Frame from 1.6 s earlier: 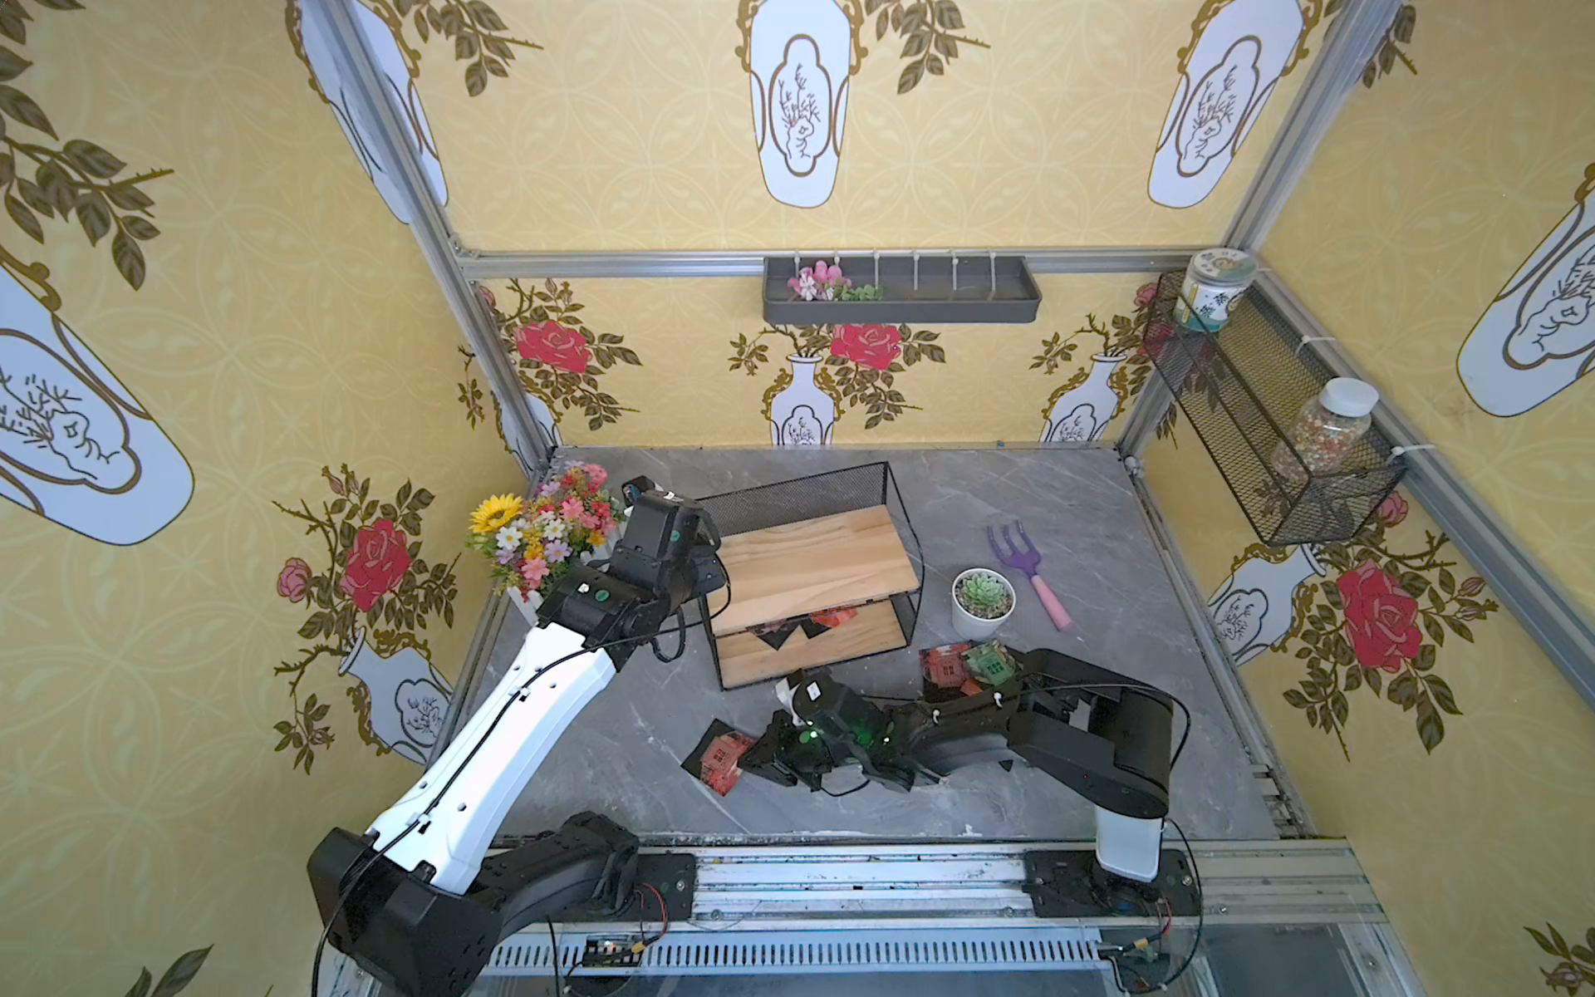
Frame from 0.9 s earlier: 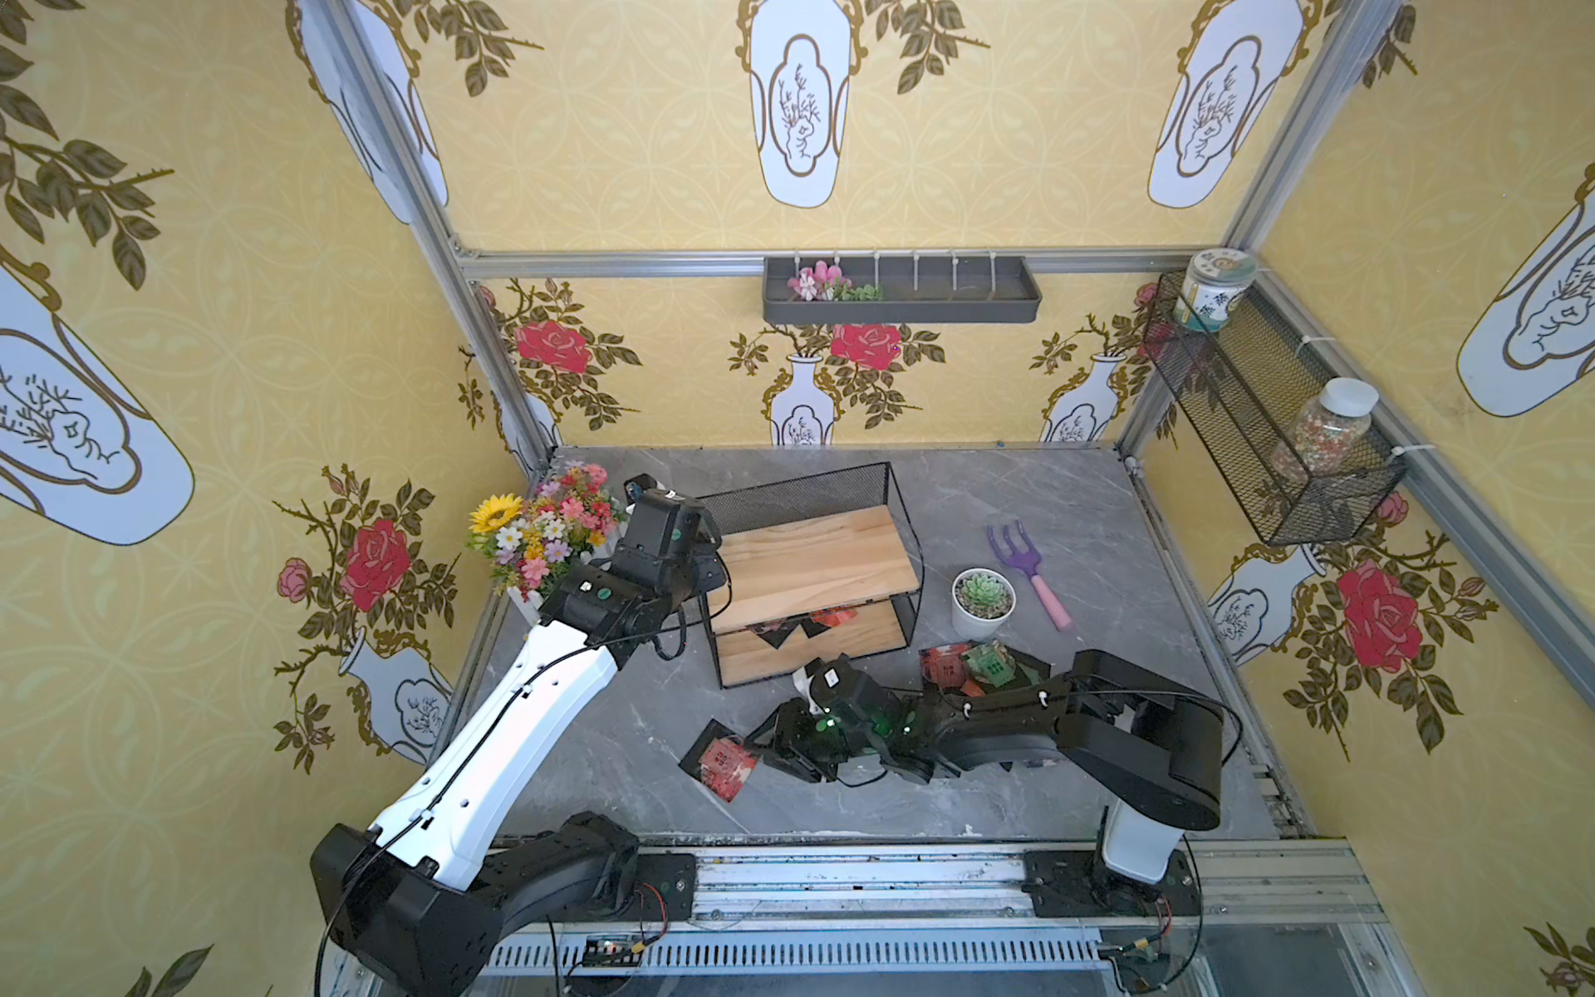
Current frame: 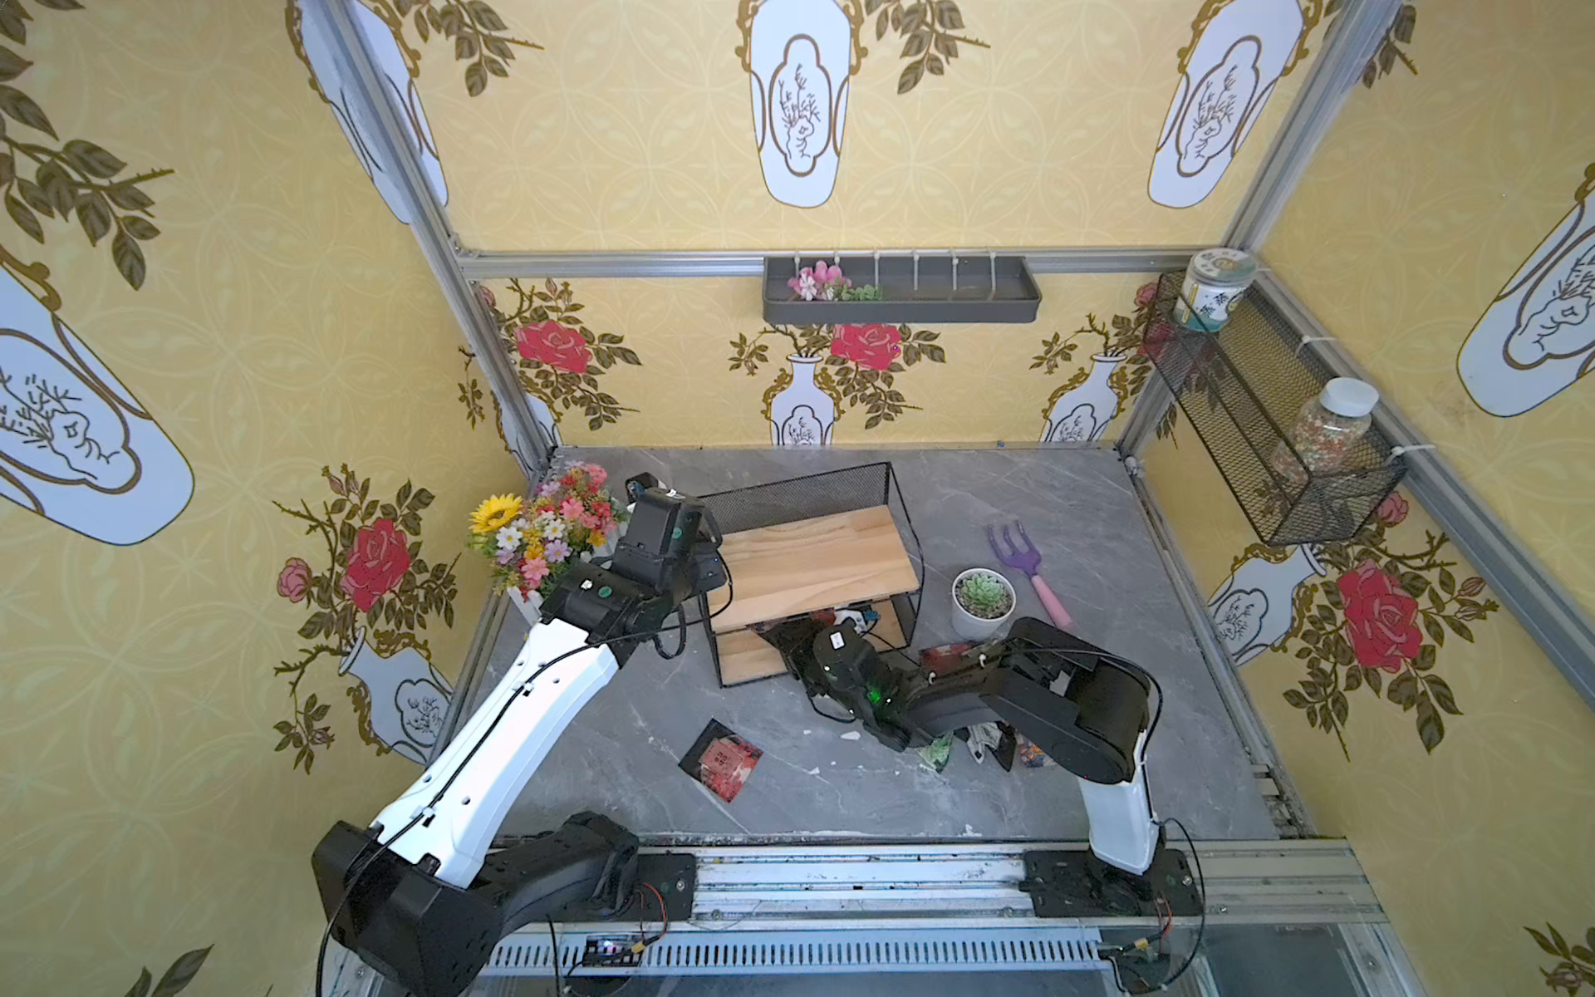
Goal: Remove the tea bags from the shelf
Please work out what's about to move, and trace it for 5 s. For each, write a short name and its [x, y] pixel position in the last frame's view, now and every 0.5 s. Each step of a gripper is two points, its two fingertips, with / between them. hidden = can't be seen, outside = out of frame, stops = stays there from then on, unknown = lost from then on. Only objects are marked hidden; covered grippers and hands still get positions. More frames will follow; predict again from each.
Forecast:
black tea bag with pinkish-red label: [775, 626] [775, 630] [775, 634] [775, 638] [775, 638] [775, 638] [776, 636] [778, 632] [761, 682] [745, 727] [745, 745]
right gripper: [768, 641]/[760, 628] [772, 647]/[772, 631] [776, 654]/[783, 635] [780, 661]/[795, 638] [779, 660]/[793, 639] [776, 665]/[793, 642] [779, 661]/[796, 637] [778, 651]/[790, 638] [771, 701]/[779, 691] [762, 749]/[771, 737] [777, 754]/[777, 738]

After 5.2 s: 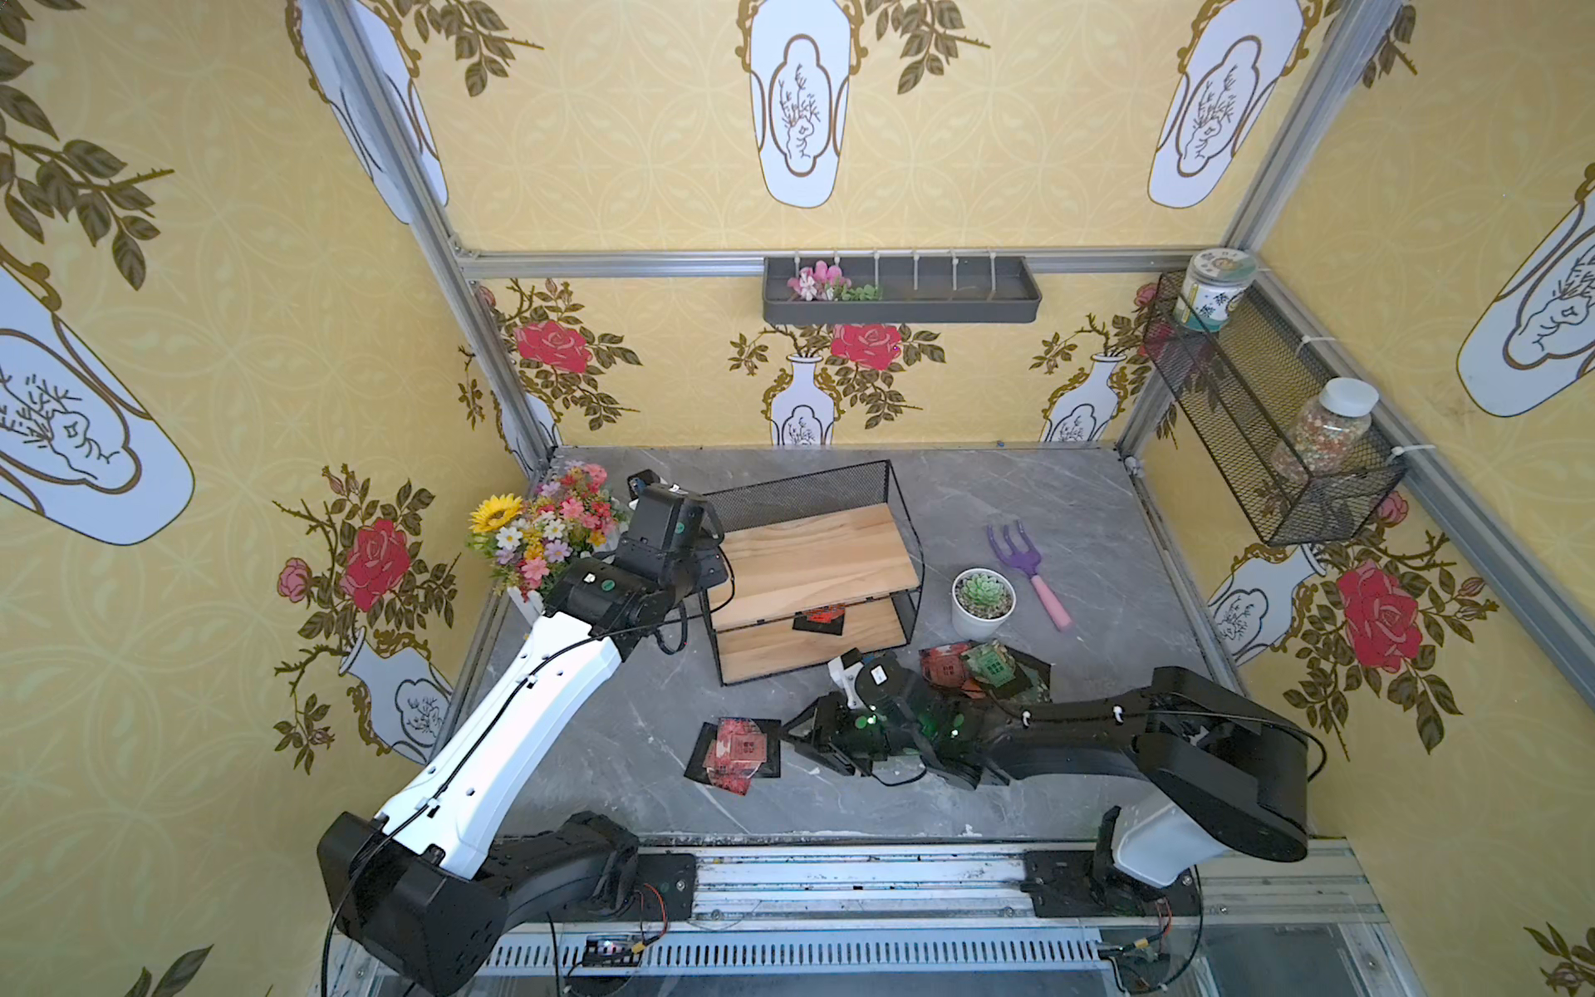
right gripper: [790, 748]/[783, 730] [810, 671]/[811, 654] [814, 638]/[819, 622] [811, 640]/[818, 625] [808, 647]/[820, 632] [813, 648]/[824, 633] [835, 660]/[843, 645] [835, 661]/[845, 643] [835, 656]/[845, 638] [827, 641]/[837, 628] [821, 653]/[830, 641]

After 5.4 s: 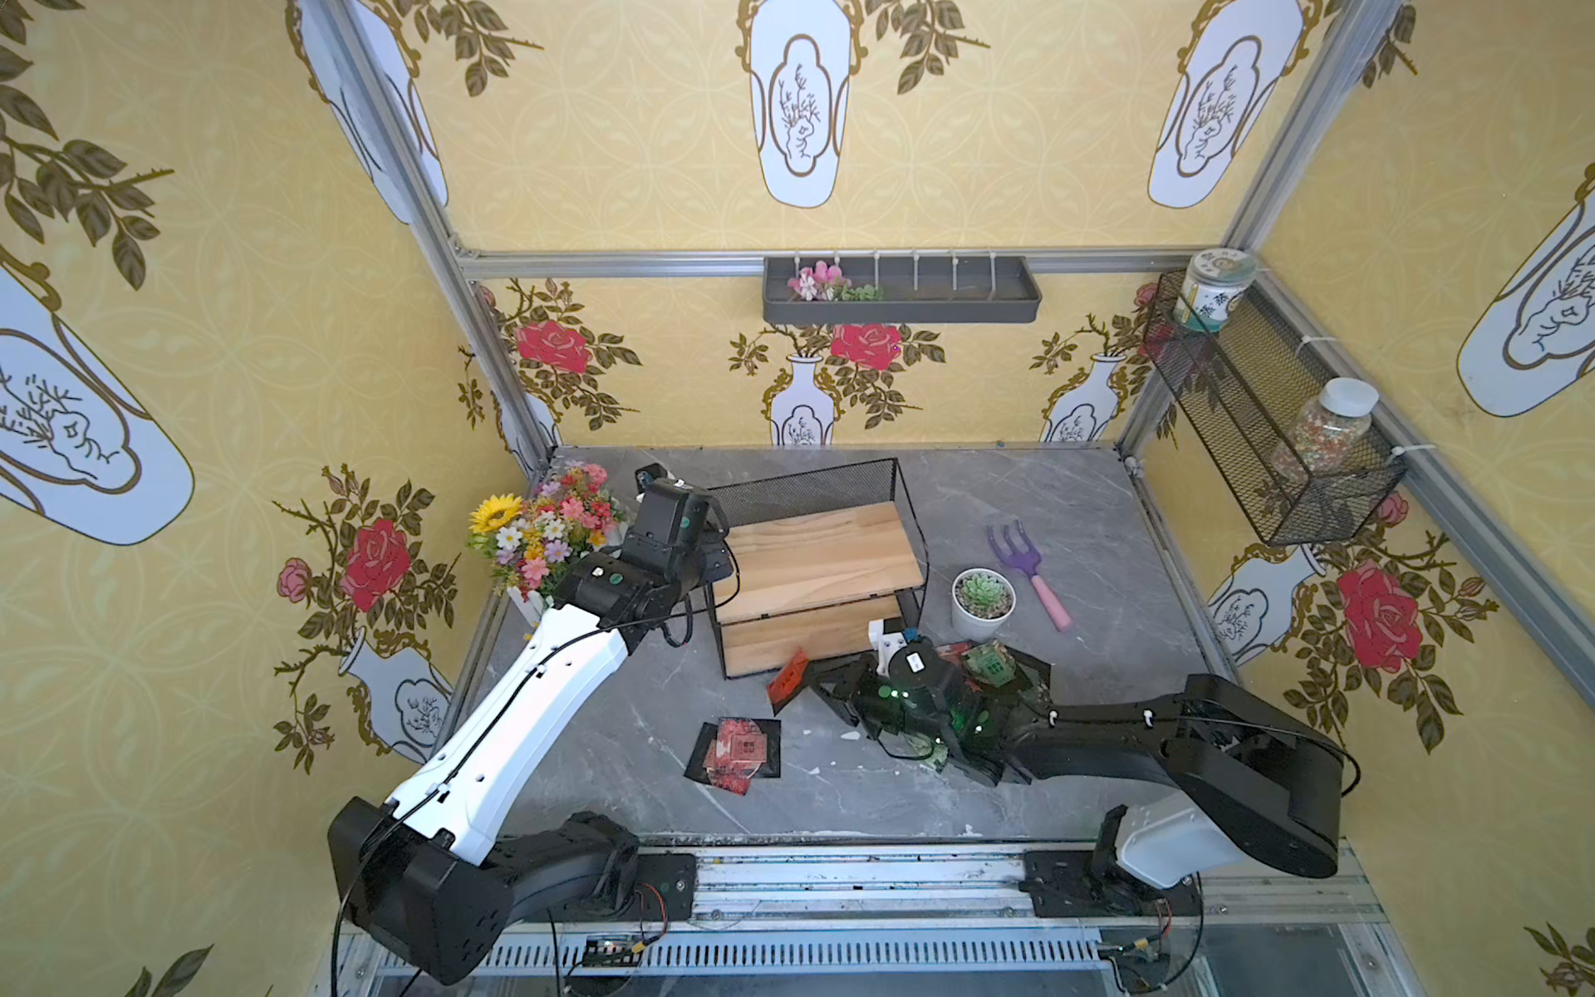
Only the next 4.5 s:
black tea bag with bright red label: [790, 680] [765, 721] [767, 742] [780, 748] stops
left gripper: [703, 573]/[723, 568] [703, 571]/[723, 567] [704, 569]/[724, 564] [696, 541]/[722, 532] [652, 527]/[686, 514] [626, 585]/[669, 584] [588, 635]/[655, 621] [564, 629]/[642, 608] [557, 619]/[636, 595] [556, 618]/[635, 593]
right gripper: [807, 683]/[810, 670] [788, 722]/[790, 711] [795, 742]/[792, 731] [821, 718]/[814, 703] [907, 678]/[910, 650] [1044, 637]/[1068, 614] [1061, 626]/[1143, 633] [1041, 619]/[1131, 633] [1039, 608]/[1127, 624] [1040, 603]/[1131, 621]

